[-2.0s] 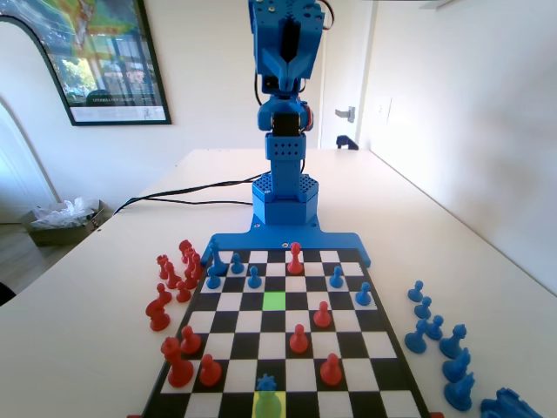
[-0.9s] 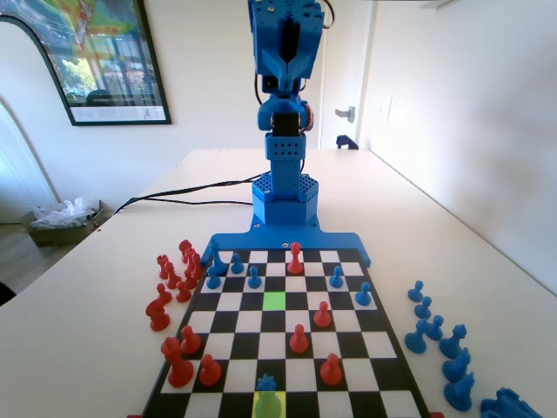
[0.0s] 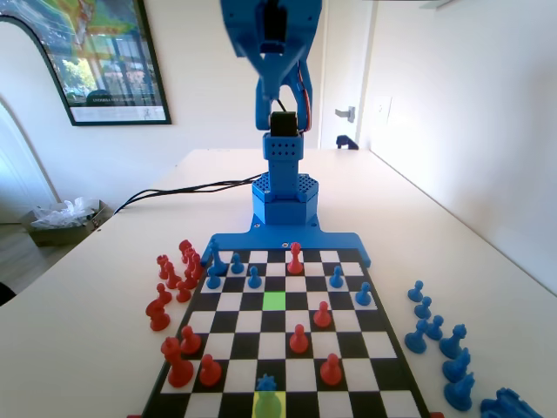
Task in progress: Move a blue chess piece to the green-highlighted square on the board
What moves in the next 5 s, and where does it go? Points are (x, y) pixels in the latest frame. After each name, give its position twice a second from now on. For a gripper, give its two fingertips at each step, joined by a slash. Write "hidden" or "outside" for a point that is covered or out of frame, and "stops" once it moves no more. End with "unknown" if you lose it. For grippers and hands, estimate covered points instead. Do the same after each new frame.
gripper: (264, 144)/(265, 144) (255, 195)/(255, 195) (238, 280)/(241, 280) (257, 330)/(276, 329) (254, 373)/(271, 371) (254, 395)/(273, 394) (271, 402)/(289, 400) (270, 406)/(287, 404) (266, 404)/(283, 403) (263, 413)/(280, 411) (272, 415)/(282, 413)

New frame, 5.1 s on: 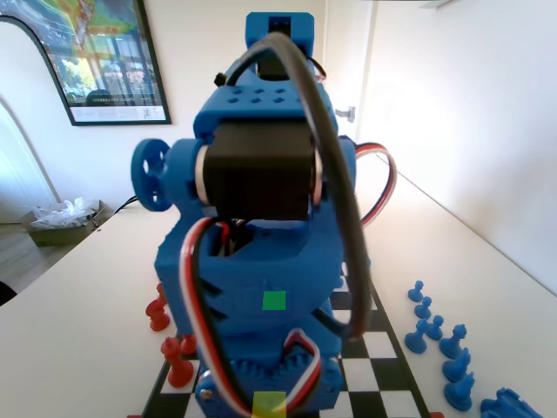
blue chess queen: hidden (272, 362) (288, 300) (281, 285) (274, 286) (276, 289) stops
gripper: outside (272, 390)/(279, 389) (291, 304)/(297, 303) (281, 294)/(286, 293) (268, 301)/(273, 300) (276, 305)/(281, 304) (273, 305)/(278, 304) (273, 307)/(283, 305) (273, 297)/(285, 295) (283, 253)/(283, 253) (303, 128)/(303, 128)

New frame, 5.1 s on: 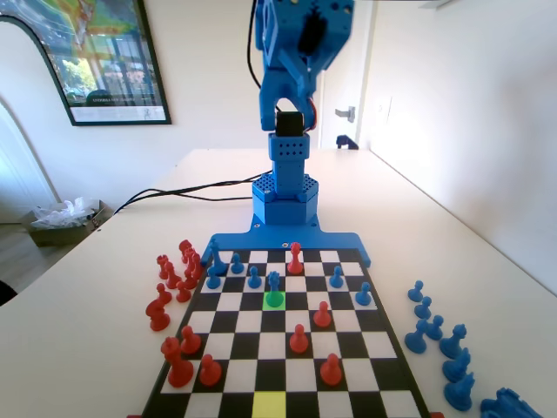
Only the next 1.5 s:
gripper: (297, 124)/(297, 124) (287, 132)/(288, 132) (280, 108)/(281, 108) (280, 104)/(281, 105)

